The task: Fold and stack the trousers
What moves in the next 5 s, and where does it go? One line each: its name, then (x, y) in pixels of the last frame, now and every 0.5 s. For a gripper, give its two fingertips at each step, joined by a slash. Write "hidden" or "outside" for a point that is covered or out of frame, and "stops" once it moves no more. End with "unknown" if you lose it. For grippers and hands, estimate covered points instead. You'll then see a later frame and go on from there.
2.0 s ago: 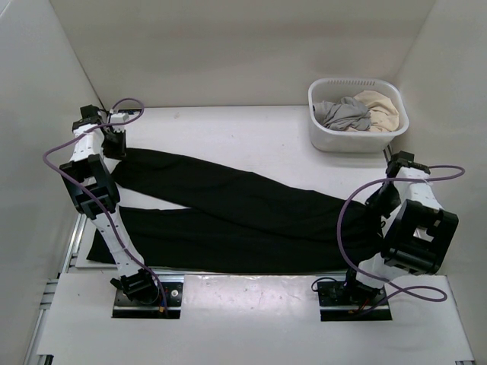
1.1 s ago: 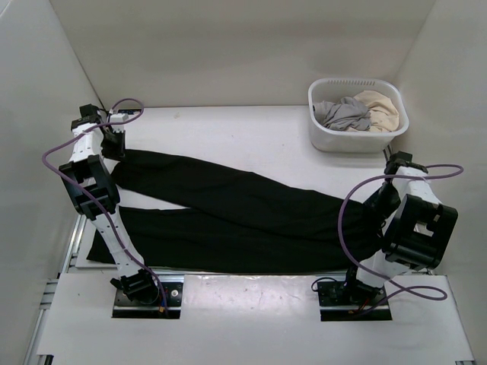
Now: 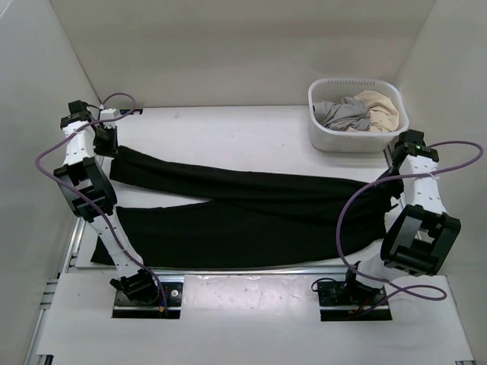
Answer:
black trousers: (239, 215) (239, 215) (239, 214) (239, 214) (239, 214) (242, 215) (245, 217) (236, 224) (242, 230) stops
robot's left gripper: (120, 157)/(120, 157) (120, 160)/(120, 160) (121, 163)/(121, 163) (121, 164)/(121, 164) (121, 164)/(121, 164) (120, 162)/(120, 162) (114, 163)/(114, 163) (98, 195)/(98, 195) (103, 243)/(103, 243) (78, 234)/(92, 235) (91, 226)/(109, 224)
robot's right gripper: (383, 198)/(383, 198) (378, 197)/(381, 200) (367, 209)/(379, 220) (365, 210)/(376, 221) (371, 214)/(374, 217) (382, 199)/(382, 199) (390, 191)/(390, 191) (391, 206)/(391, 206) (382, 238)/(382, 238) (379, 232)/(392, 248) (361, 196)/(377, 211)

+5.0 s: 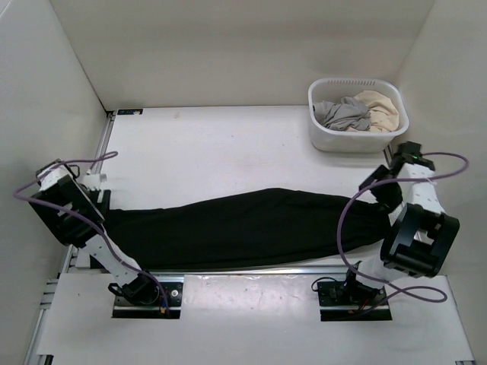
black trousers: (242, 231) (242, 224) (245, 207) (247, 200) (247, 200) (247, 200) (247, 200) (248, 199) (250, 200) (243, 204) (230, 206)
robot's left gripper: (91, 226)/(109, 224) (114, 219)/(114, 219) (121, 193)/(121, 193) (118, 195)/(122, 194) (118, 198)/(123, 196) (117, 198)/(122, 197) (117, 198)/(122, 196) (116, 198)/(122, 196) (128, 197)/(134, 196) (141, 194)/(148, 193) (143, 194)/(149, 193)
robot's right gripper: (361, 196)/(377, 211) (347, 211)/(353, 217) (353, 178)/(364, 189) (367, 181)/(382, 202) (362, 189)/(375, 210) (369, 185)/(387, 203) (367, 203)/(386, 222) (363, 199)/(376, 213) (388, 201)/(388, 201) (292, 184)/(292, 184) (257, 200)/(257, 200)

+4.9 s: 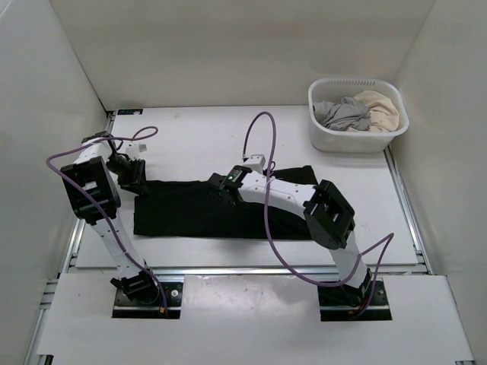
black trousers: (231, 206) (228, 207) (229, 207) (229, 207) (229, 207) (234, 208) (280, 201) (294, 199) (262, 199) (252, 199) (249, 202)
robot's left gripper: (143, 193)/(149, 193) (141, 192)/(149, 191) (109, 153)/(131, 155) (123, 181)/(142, 183) (124, 185)/(143, 186) (125, 192)/(144, 193) (153, 197)/(169, 199) (199, 187)/(211, 191) (225, 196)/(225, 196) (225, 192)/(225, 192) (199, 171)/(211, 174)
robot's right gripper: (266, 200)/(267, 200) (228, 211)/(251, 207) (237, 191)/(266, 190) (312, 207)/(335, 219) (303, 198)/(315, 204) (300, 206)/(300, 206) (355, 196)/(355, 196) (323, 168)/(323, 168) (252, 179)/(252, 179) (229, 187)/(229, 187) (205, 183)/(226, 177)

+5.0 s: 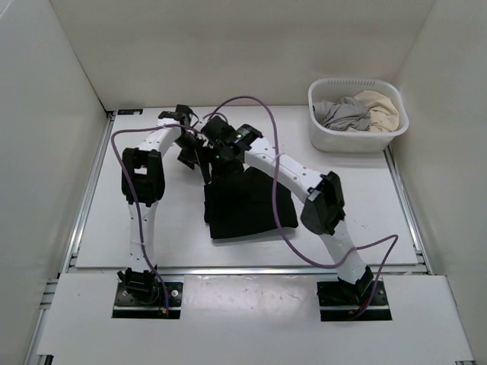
black trousers: (249, 202) (249, 200) (249, 197) (250, 189) stops
robot's left gripper: (195, 169)/(208, 172) (223, 167)/(231, 184) (229, 180)/(230, 181) (226, 164)/(226, 164) (210, 152)/(217, 156) (194, 172)/(205, 177) (205, 202)/(215, 206) (213, 215)/(213, 215) (206, 212)/(213, 216) (153, 165)/(171, 167) (106, 194)/(129, 188)
robot's right gripper: (206, 182)/(228, 176) (281, 190)/(307, 194) (279, 222)/(298, 226) (287, 228)/(287, 228) (286, 231)/(287, 231) (283, 198)/(303, 200) (282, 173)/(302, 178) (289, 167)/(289, 167) (282, 164)/(299, 172) (323, 162)/(349, 170) (359, 180)/(388, 190)

